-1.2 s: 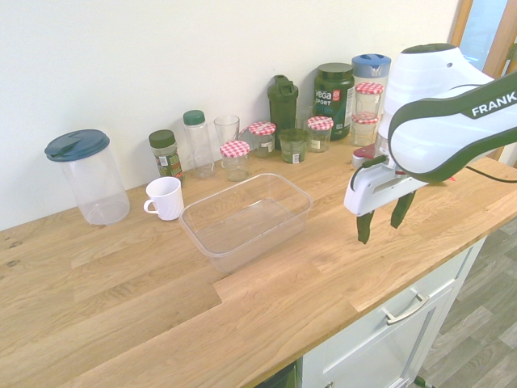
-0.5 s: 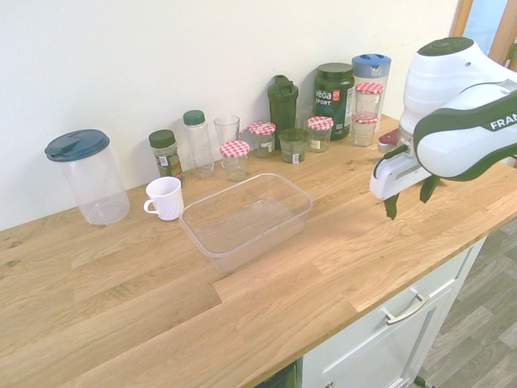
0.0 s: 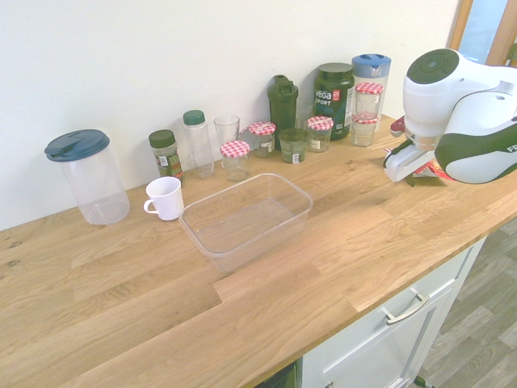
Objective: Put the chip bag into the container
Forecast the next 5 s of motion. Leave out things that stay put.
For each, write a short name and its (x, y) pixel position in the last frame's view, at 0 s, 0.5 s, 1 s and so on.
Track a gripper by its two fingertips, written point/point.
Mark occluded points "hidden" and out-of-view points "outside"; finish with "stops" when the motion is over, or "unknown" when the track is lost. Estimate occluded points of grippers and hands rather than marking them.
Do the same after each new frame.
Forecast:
red and white chip bag: (422, 163) (422, 163) (422, 163) (422, 163) (413, 156) (403, 148) (389, 139) (347, 131) (301, 138) (269, 184) hidden
robot gripper: (413, 187)/(441, 170) (415, 182)/(442, 165) (417, 177)/(443, 161) (421, 177)/(443, 164) (414, 166)/(430, 156) (405, 152)/(414, 146) (391, 140)/(395, 137) (349, 134)/(353, 131) (301, 142)/(305, 139) (266, 190)/(270, 187) (251, 217)/(255, 214)

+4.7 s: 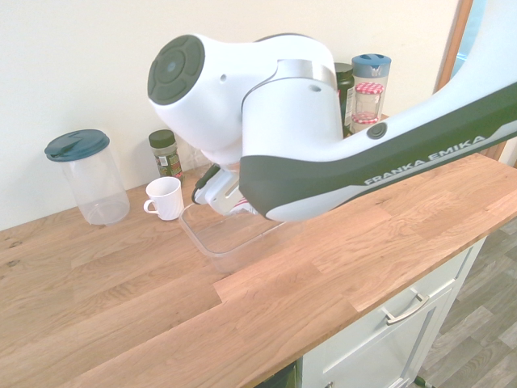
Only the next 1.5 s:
robot gripper: (255, 209)/(259, 205) (249, 221)/(253, 218) (247, 231)/(252, 228) (239, 239)/(262, 223)

